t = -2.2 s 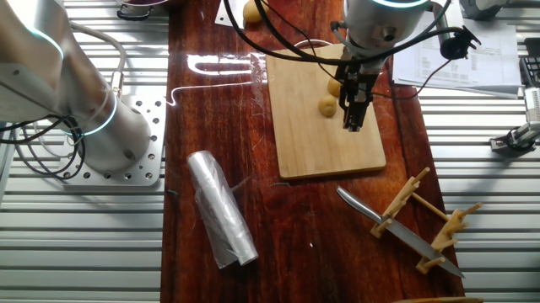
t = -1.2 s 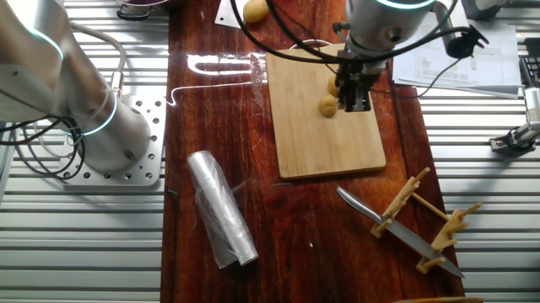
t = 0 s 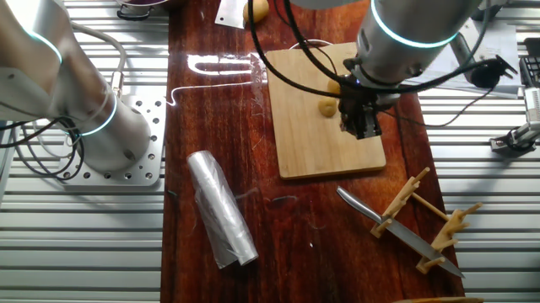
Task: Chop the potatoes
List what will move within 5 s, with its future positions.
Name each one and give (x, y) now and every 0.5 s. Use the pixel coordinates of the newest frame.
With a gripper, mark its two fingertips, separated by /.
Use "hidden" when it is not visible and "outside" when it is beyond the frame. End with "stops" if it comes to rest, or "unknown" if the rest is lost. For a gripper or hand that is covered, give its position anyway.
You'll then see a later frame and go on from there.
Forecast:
gripper: (345, 129)/(345, 129) (345, 129)/(345, 129) (349, 153)/(349, 153) (349, 148)/(349, 148) (349, 148)/(349, 148) (347, 147)/(347, 147) (348, 147)/(348, 147) (347, 147)/(347, 147) (347, 150)/(347, 150) (360, 175)/(360, 175) (358, 174)/(358, 174)

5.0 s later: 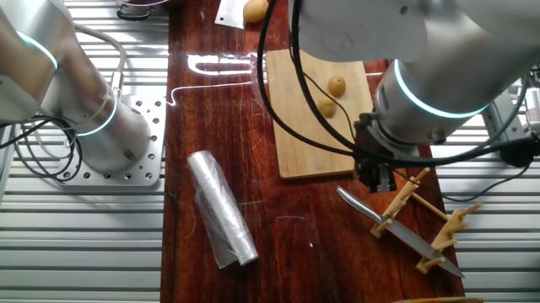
gripper: (358, 174)/(358, 174) (357, 175)/(357, 175) (358, 175)/(358, 175) (359, 175)/(359, 175) (358, 175)/(358, 175) (361, 186)/(361, 186) (366, 191)/(368, 201) (372, 196)/(373, 207) (402, 217)/(405, 240) (400, 215)/(401, 239) (422, 231)/(424, 254)

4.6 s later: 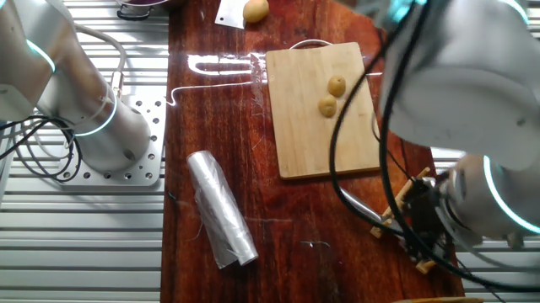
gripper: (406, 220)/(407, 244) (422, 231)/(424, 254) (421, 236)/(422, 254) (418, 238)/(420, 260) (421, 238)/(422, 260) (423, 239)/(423, 260) (423, 238)/(422, 259) (418, 232)/(415, 252) (416, 232)/(414, 251) (414, 234)/(411, 254) (409, 235)/(406, 254)

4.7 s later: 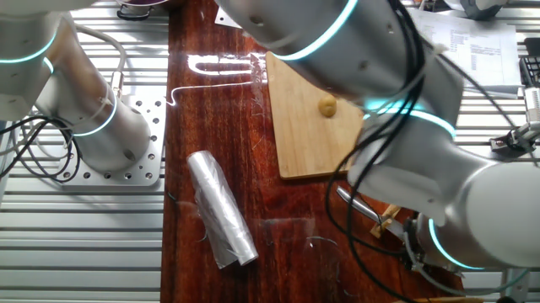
steel kitchen knife: (400, 232) (400, 232) (400, 232) (401, 231) (402, 231) (402, 231) (402, 231) (403, 231) (406, 229) (408, 226) (410, 224)
gripper: (410, 234)/(407, 253) (410, 236)/(407, 255) (413, 233)/(410, 252) (415, 232)/(412, 251) (419, 230)/(416, 249) (417, 230)/(415, 249) (410, 234)/(407, 253) (417, 231)/(414, 250) (420, 226)/(417, 245) (420, 226)/(418, 245) (420, 231)/(419, 239)

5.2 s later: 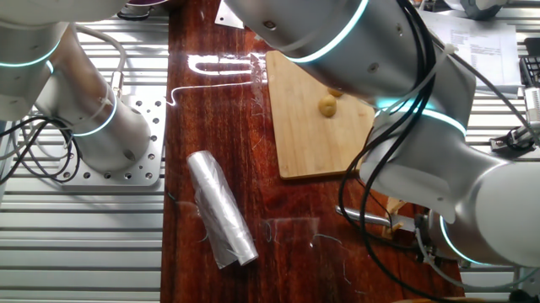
gripper: (419, 234)/(419, 235) (419, 233)/(419, 234) (422, 232)/(422, 233) (422, 232)/(422, 233) (422, 232)/(422, 233) (422, 232)/(422, 233) (422, 232)/(422, 233) (422, 227)/(421, 238) (424, 217)/(422, 247) (421, 218)/(419, 245) (419, 223)/(418, 242)

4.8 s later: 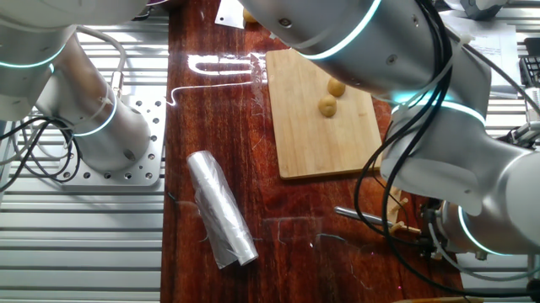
steel kitchen knife: (408, 228) (409, 228) (409, 228) (410, 227) (411, 223) (409, 210) (395, 190) (397, 191) (394, 177) (385, 162) (379, 156)
gripper: (420, 222)/(419, 241) (418, 228)/(418, 239) (418, 233)/(418, 233) (421, 232)/(421, 232) (429, 228)/(429, 228) (426, 215)/(426, 215) (405, 195)/(405, 196) (409, 196)/(409, 196) (409, 190)/(409, 190) (389, 159)/(389, 160) (390, 159)/(390, 159)

